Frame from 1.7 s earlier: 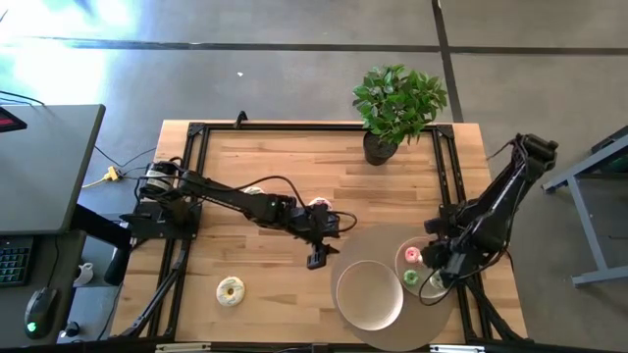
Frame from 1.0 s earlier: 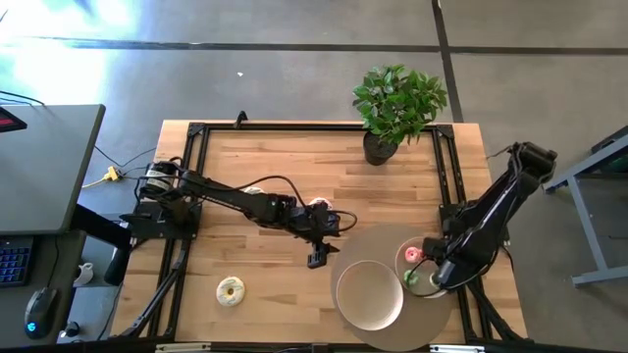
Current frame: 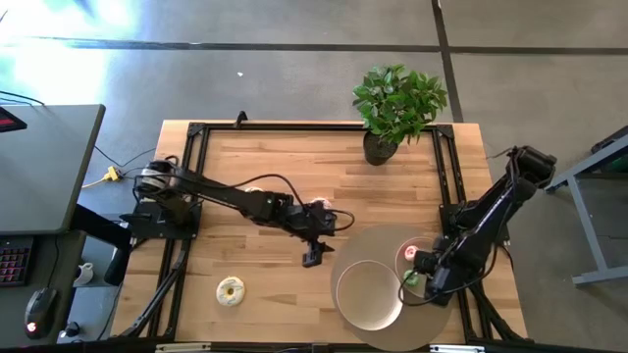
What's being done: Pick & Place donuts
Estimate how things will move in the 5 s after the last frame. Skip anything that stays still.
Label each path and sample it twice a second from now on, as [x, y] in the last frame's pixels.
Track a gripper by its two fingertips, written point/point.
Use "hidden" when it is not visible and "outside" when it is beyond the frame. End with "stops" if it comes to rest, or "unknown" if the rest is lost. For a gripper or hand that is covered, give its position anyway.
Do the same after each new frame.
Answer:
robot's left gripper: [334, 236]/[334, 249] [291, 202]/[293, 213] [249, 184]/[253, 195] [252, 194]/[254, 205] [243, 186]/[244, 196] [256, 194]/[259, 203] [263, 186]/[267, 194] stops
robot's right gripper: [428, 284]/[430, 272] [395, 278]/[394, 268] [384, 249]/[382, 239] [389, 221]/[387, 212] [395, 212]/[393, 204] [396, 207]/[394, 199] [384, 200]/[383, 192] [344, 214]/[343, 205] [320, 222]/[319, 211] [321, 223]/[321, 212] [322, 223]/[322, 222]

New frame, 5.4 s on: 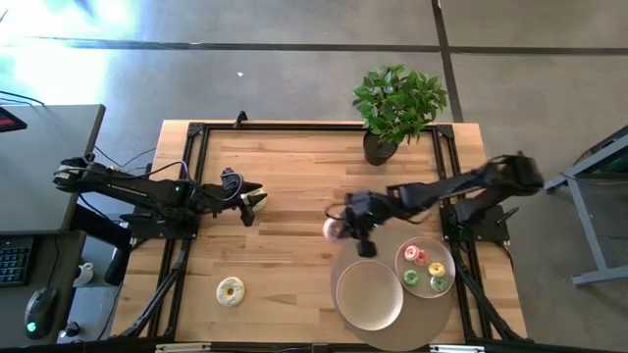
pink frosted donut: [335, 228] [352, 256] [366, 278] stops
pale green frosted donut: [254, 199] [254, 199] [254, 199] [254, 199] [254, 199] [254, 199] [264, 204] [308, 231] [321, 234] [323, 228] [324, 229]
robot's left gripper: [263, 186]/[268, 194] [263, 186]/[268, 194] [263, 186]/[268, 194] [263, 186]/[268, 194] [262, 196]/[267, 202] [258, 199]/[265, 205] [269, 208]/[269, 208] [307, 237]/[307, 237] [323, 239]/[323, 240] [322, 231]/[322, 232] [323, 237]/[323, 238]
robot's right gripper: [338, 237]/[337, 237] [368, 280]/[367, 280] [369, 284]/[368, 280] [370, 285]/[366, 275] [348, 240]/[348, 230] [347, 239]/[347, 229] [346, 239]/[345, 229] [333, 239]/[331, 228] stops

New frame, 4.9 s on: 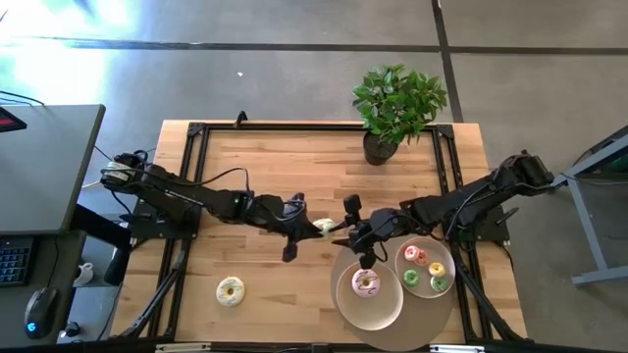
pale green frosted donut: [324, 228] [325, 232] [329, 241] [345, 272] [356, 290] [355, 289] [345, 296] stops
white sprinkled donut: [231, 291] [231, 291] [231, 291] [231, 291] [231, 291] [231, 291] [230, 291] [230, 292] [229, 292] [234, 292] [269, 288]
robot's left gripper: [323, 236]/[323, 236] [324, 242]/[324, 243] [329, 239]/[328, 243] [330, 232]/[328, 245] [329, 231]/[328, 245] [329, 223]/[330, 237] [330, 223]/[330, 236] [299, 230]/[301, 242] [239, 264]/[242, 276] [230, 278]/[232, 284] [274, 278]/[274, 279]
robot's right gripper: [331, 239]/[329, 228] [331, 240]/[328, 231] [331, 237]/[331, 236] [346, 258]/[346, 257] [361, 293]/[361, 293] [364, 286]/[362, 283] [365, 290]/[362, 284] [357, 284]/[354, 278] [348, 267]/[346, 261] [345, 261]/[342, 254] [348, 269]/[342, 256]

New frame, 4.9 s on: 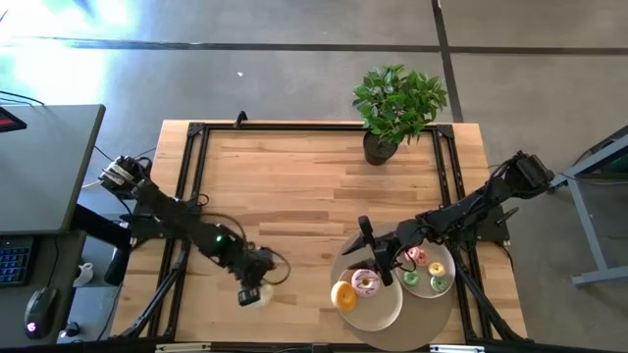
white sprinkled donut: [259, 293] [311, 267] [332, 266] [333, 263] [334, 262] [338, 260] [350, 276] [369, 304] [371, 298] stops
robot's left gripper: [261, 282]/[261, 284] [313, 257]/[313, 257] [334, 253]/[334, 253] [338, 247]/[338, 247] [339, 246]/[339, 247] [339, 242]/[339, 242] [339, 236]/[340, 241] [340, 233]/[341, 238] [340, 233]/[341, 238] [340, 231]/[342, 237] [336, 239]/[337, 244]
robot's right gripper: [348, 268]/[342, 256] [345, 263]/[341, 251] [346, 265]/[341, 254] [344, 260]/[340, 251] [343, 260]/[342, 255] [344, 258]/[343, 257] [349, 267]/[349, 267] [372, 301]/[372, 300] [379, 298]/[377, 297] [394, 304]/[387, 297] [378, 293]/[373, 284]

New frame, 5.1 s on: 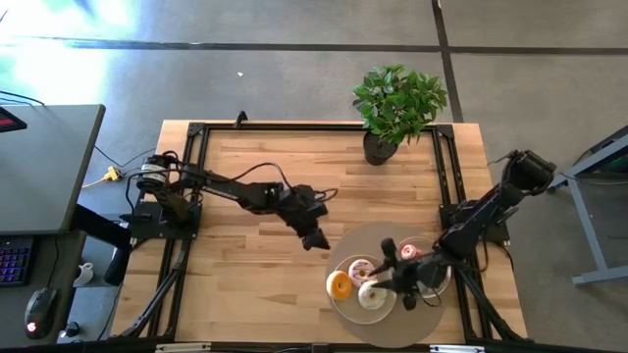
pale green frosted donut: [339, 284] [339, 284] [338, 284] [338, 284] [338, 283] [342, 262] [346, 240] [349, 227] [348, 227] [340, 240] [336, 264]
robot's left gripper: [329, 244]/[331, 248] [315, 265]/[315, 273] [314, 267]/[314, 268] [313, 269]/[313, 269] [310, 267]/[310, 267] [316, 266]/[316, 266] [327, 246]/[327, 250] [341, 225]/[341, 237] [343, 232]/[343, 234] [334, 236]/[334, 236] [327, 272]/[327, 272]
robot's right gripper: [372, 287]/[368, 278] [354, 278]/[350, 269] [342, 282]/[340, 279] [340, 283]/[332, 274] [336, 278]/[331, 272] [340, 256]/[340, 256] [350, 231]/[350, 230] [354, 225]/[354, 225] [353, 227]/[353, 226] [355, 244]/[355, 237] [370, 227]/[373, 219]

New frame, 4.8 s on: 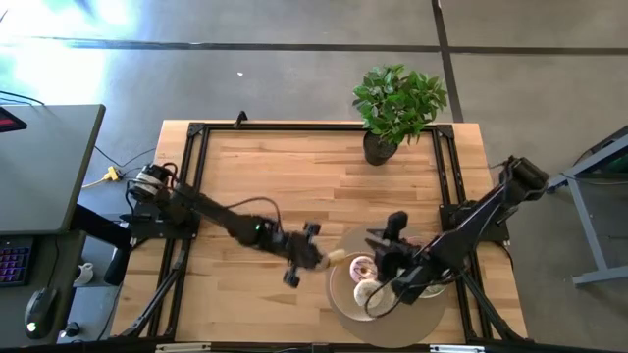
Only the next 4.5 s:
pale green frosted donut: [334, 258] [340, 272] [344, 284] [346, 291] stops
robot's left gripper: [325, 259]/[325, 259] [328, 279]/[328, 279] [336, 275]/[333, 278] [345, 277]/[339, 284] [313, 232]/[311, 244] [264, 180]/[269, 193] [248, 191]/[251, 203] [242, 175]/[244, 186] [253, 183]/[254, 193] [254, 184]/[255, 194]
robot's right gripper: [365, 238]/[366, 230] [369, 231]/[371, 222] [367, 236]/[369, 227] [367, 238]/[369, 229] [372, 242]/[373, 233] [407, 210]/[407, 201] [405, 210]/[406, 201] [412, 197]/[412, 188] [410, 206]/[410, 197] [411, 225]/[408, 216]

